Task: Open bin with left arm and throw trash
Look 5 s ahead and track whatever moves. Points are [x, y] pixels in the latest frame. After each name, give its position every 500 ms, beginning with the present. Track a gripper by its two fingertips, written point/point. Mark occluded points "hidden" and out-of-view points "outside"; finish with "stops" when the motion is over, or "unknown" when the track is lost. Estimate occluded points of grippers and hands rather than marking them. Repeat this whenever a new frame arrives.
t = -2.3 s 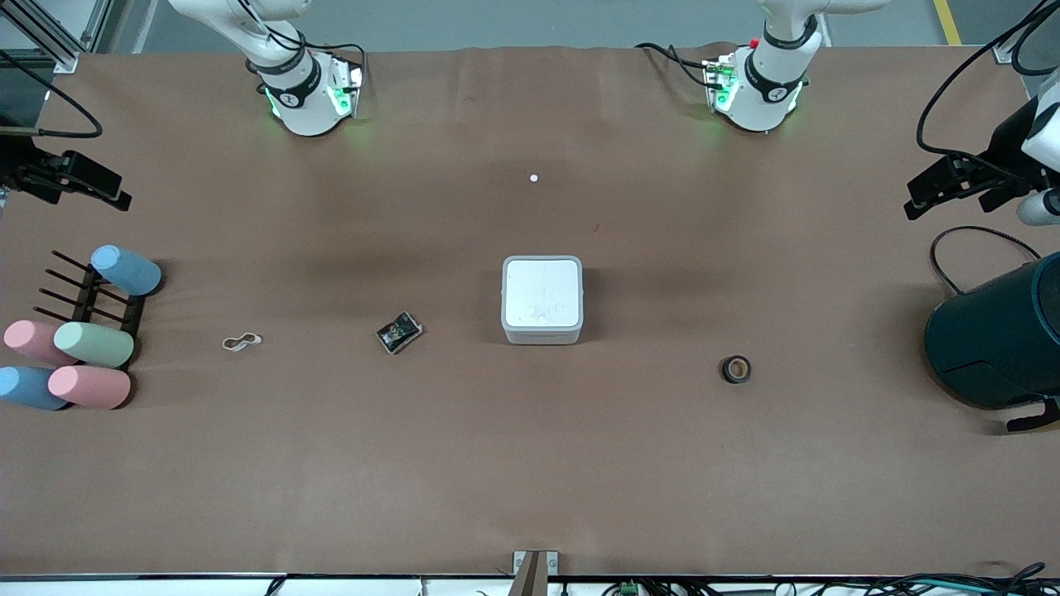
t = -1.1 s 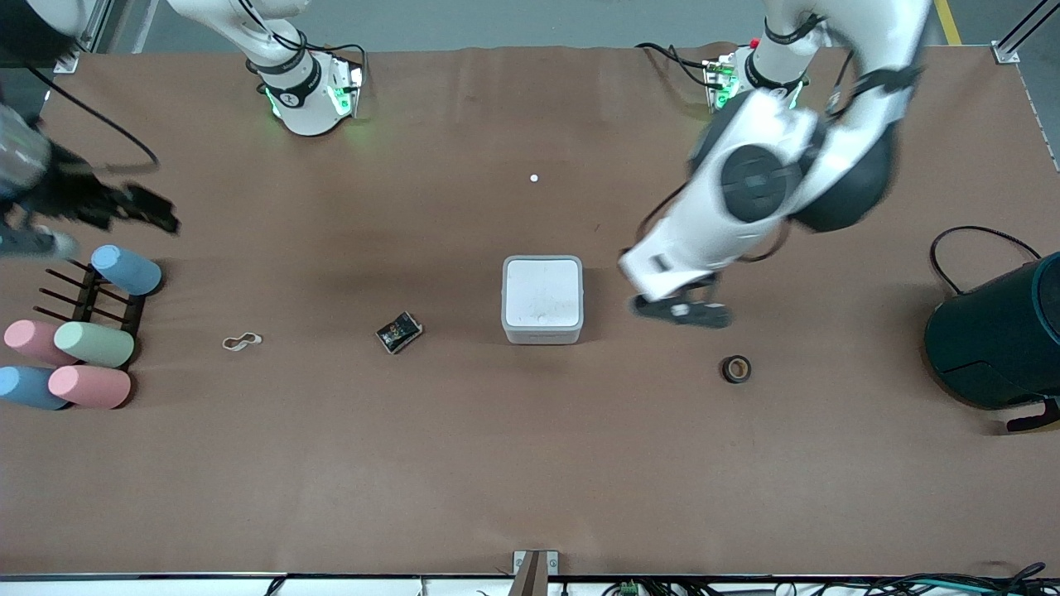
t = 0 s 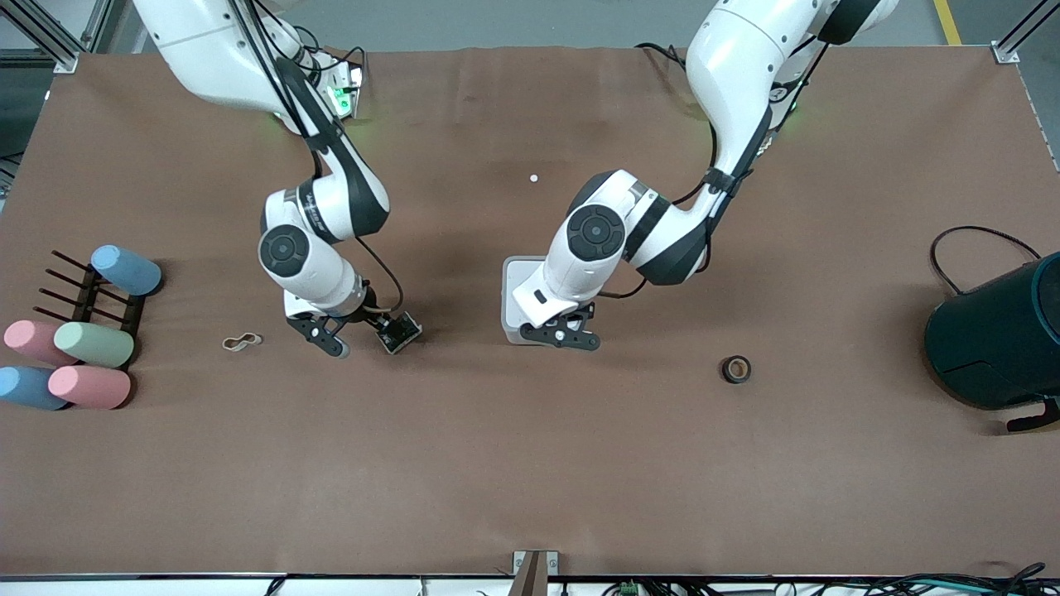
small black packet: [399, 333] [399, 333] [399, 333] [396, 335] [439, 322] [492, 307] [512, 308] [525, 303] stops
robot's left gripper: [548, 319]/[549, 319] [623, 334]/[626, 335] [702, 359]/[727, 369] [704, 359]/[746, 380] [720, 360]/[761, 379] [728, 363]/[756, 376] [724, 369]/[747, 380] [660, 347]/[685, 355] [585, 318]/[610, 321] [555, 301]/[580, 303] [556, 304]/[588, 306]
robot's right gripper: [363, 309]/[396, 332] [371, 318]/[401, 343] [388, 315]/[418, 337] [401, 323]/[412, 332] [412, 318]/[424, 329] [509, 291]/[523, 300] [514, 297]/[528, 307] [512, 286]/[546, 307] [447, 311]/[479, 339] [282, 323]/[317, 344] [223, 329]/[260, 338]

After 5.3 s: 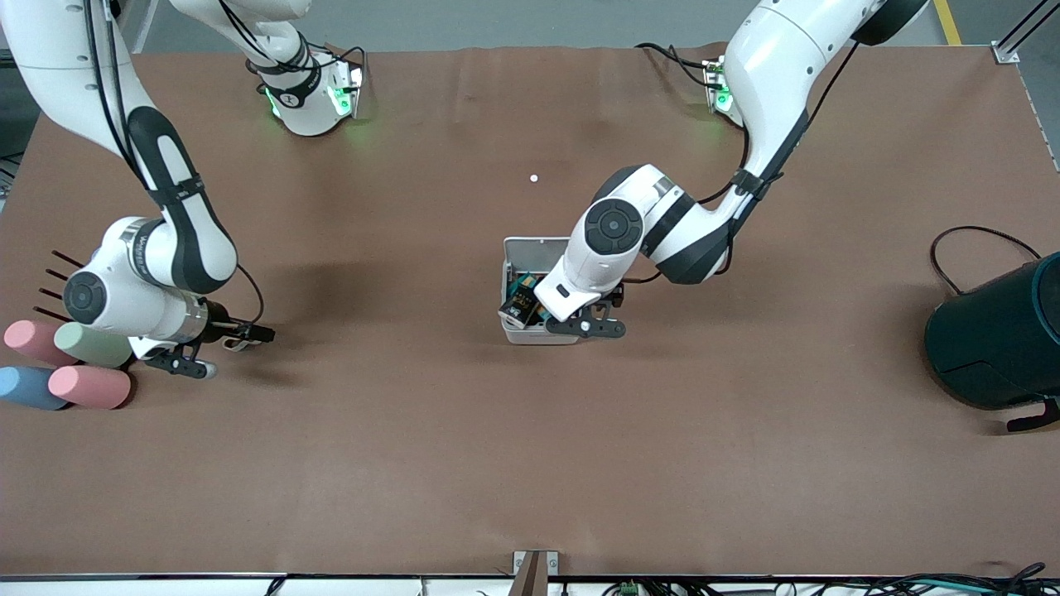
white looped band: [242, 343] [242, 343] [242, 343] [240, 350] [246, 356] [346, 332] [446, 308] [503, 288] [528, 275] stops
robot's left gripper: [549, 302]/[595, 306] [551, 305]/[598, 308] [649, 327]/[703, 319] [775, 309]/[837, 305] [895, 213]/[968, 213] [881, 204]/[952, 206] [884, 209]/[954, 211] [889, 214]/[961, 215] stops
robot's right gripper: [232, 327]/[270, 335] [226, 327]/[264, 335] [225, 336]/[260, 344] [236, 342]/[245, 344] [247, 350]/[250, 351] [341, 353]/[344, 355] [471, 313]/[473, 316] [529, 273]/[530, 276] [531, 267]/[536, 281] [508, 281]/[517, 310] [352, 285]/[368, 314]

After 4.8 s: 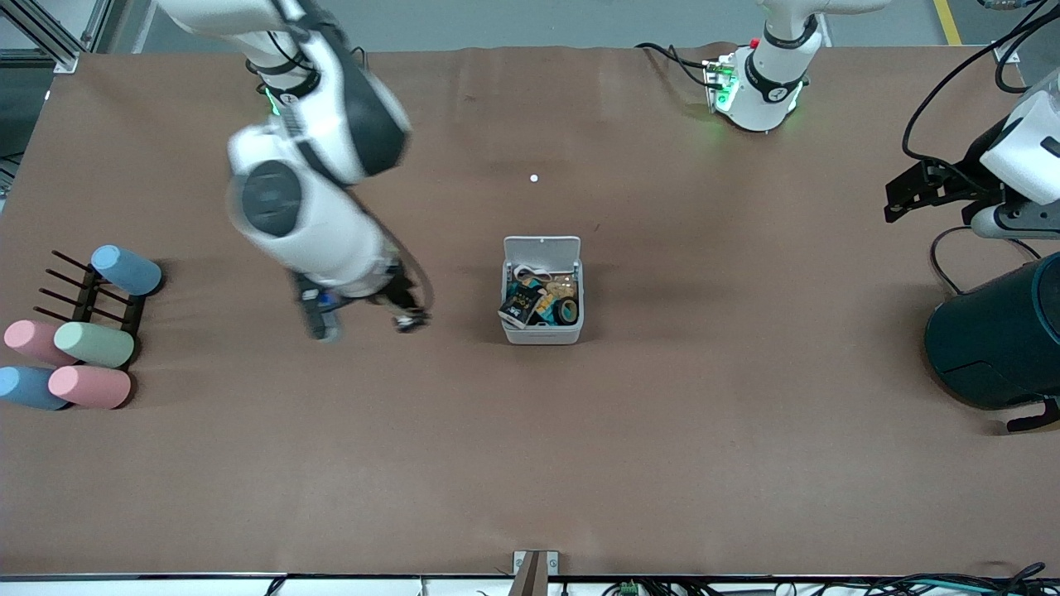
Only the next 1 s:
robot's right gripper: [410, 287]/[423, 316] [208, 252]/[234, 275] [47, 152]/[101, 155]

